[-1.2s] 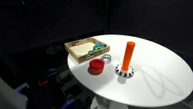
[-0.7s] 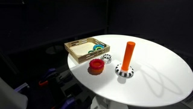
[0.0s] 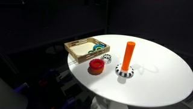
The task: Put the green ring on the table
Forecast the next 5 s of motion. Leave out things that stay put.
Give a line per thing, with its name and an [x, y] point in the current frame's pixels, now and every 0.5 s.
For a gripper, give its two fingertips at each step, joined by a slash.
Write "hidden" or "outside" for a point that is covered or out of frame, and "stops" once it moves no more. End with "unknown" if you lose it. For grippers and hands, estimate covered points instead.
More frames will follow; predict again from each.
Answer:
gripper: [97, 4]/[87, 6] [100, 13]/[91, 13] [100, 16]/[92, 15] [100, 21]/[93, 19] [100, 36]/[95, 32] [98, 42]/[94, 39] [99, 46]/[95, 42] [99, 48]/[95, 44] [99, 49]/[95, 45] [99, 49]/[97, 47] [99, 48]/[99, 47]

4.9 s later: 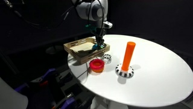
light green ring: [101, 48] [102, 44] [105, 39] [108, 40] [107, 46] [107, 51] [107, 55] [107, 56] [107, 58] [106, 60] [106, 60]
gripper: [99, 48]/[98, 47] [101, 44]/[100, 43] [104, 36]/[103, 35] [108, 39]/[107, 39] [108, 45]/[108, 45] [106, 50]/[105, 50] [106, 53]/[105, 53] [106, 54]/[105, 54] [107, 55]/[104, 53] [107, 54]/[102, 50] [105, 47]/[99, 43]

